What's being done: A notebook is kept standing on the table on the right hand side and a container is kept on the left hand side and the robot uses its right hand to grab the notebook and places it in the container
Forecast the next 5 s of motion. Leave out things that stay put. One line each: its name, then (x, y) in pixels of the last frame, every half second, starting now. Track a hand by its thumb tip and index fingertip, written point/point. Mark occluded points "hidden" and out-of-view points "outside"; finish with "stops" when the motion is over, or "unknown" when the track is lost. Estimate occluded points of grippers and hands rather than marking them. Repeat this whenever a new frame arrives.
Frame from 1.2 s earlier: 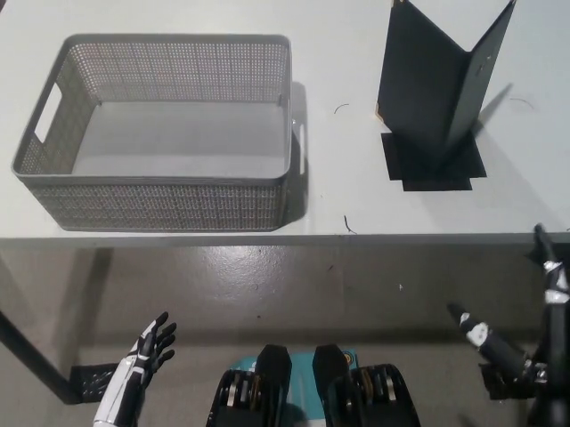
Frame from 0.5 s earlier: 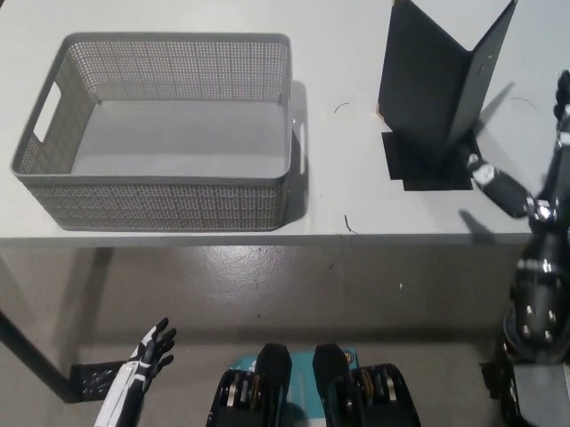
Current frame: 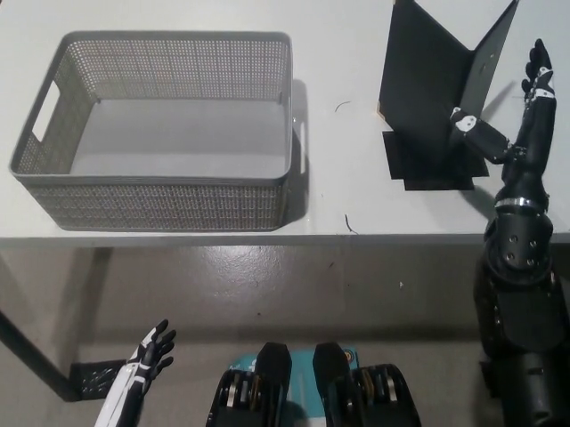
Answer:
black notebook: (441, 82) (441, 82) (440, 82) (473, 76) (454, 34) (361, 2) (276, 20) (234, 49) (230, 78) (213, 120) (201, 149)
left robot hand: (155, 337)/(167, 321) (155, 337)/(167, 321) (158, 339)/(170, 321) (158, 343)/(172, 324) (157, 348)/(170, 329) (160, 350)/(174, 331) (170, 353)/(183, 334) (180, 354)/(194, 335) (191, 357)/(204, 336) (198, 361)/(211, 341) (198, 362)/(212, 341)
right robot hand: (454, 111)/(540, 41) (436, 99)/(517, 43) (418, 78)/(487, 43) (478, 41)/(536, 45) (471, 11)/(523, 18) outside outside (201, 24)/(246, 0) (204, 65)/(244, 0) (202, 80)/(243, 0) outside

